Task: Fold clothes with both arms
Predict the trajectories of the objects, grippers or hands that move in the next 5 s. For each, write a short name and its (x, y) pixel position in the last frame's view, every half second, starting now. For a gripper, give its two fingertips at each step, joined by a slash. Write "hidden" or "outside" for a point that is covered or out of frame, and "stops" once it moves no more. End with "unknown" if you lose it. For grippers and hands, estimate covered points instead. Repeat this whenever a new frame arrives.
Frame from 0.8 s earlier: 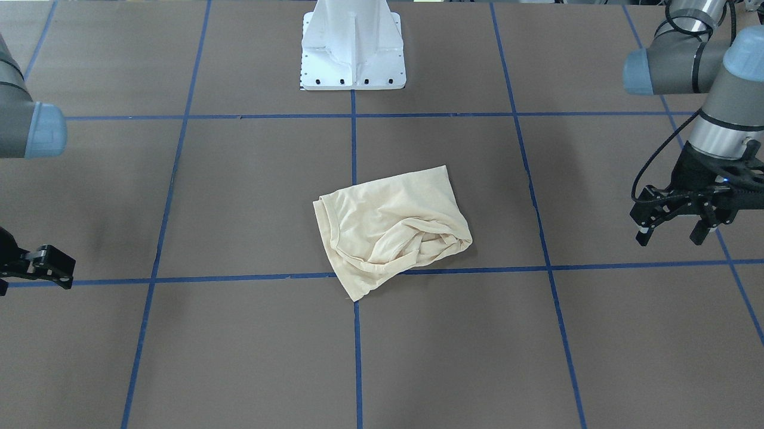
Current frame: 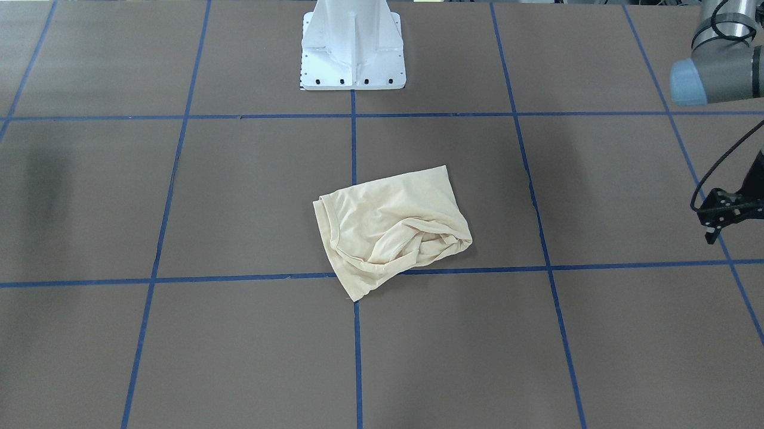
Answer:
robot's left gripper: outside/(710, 241) outside outside outside outside outside outside outside outside outside outside

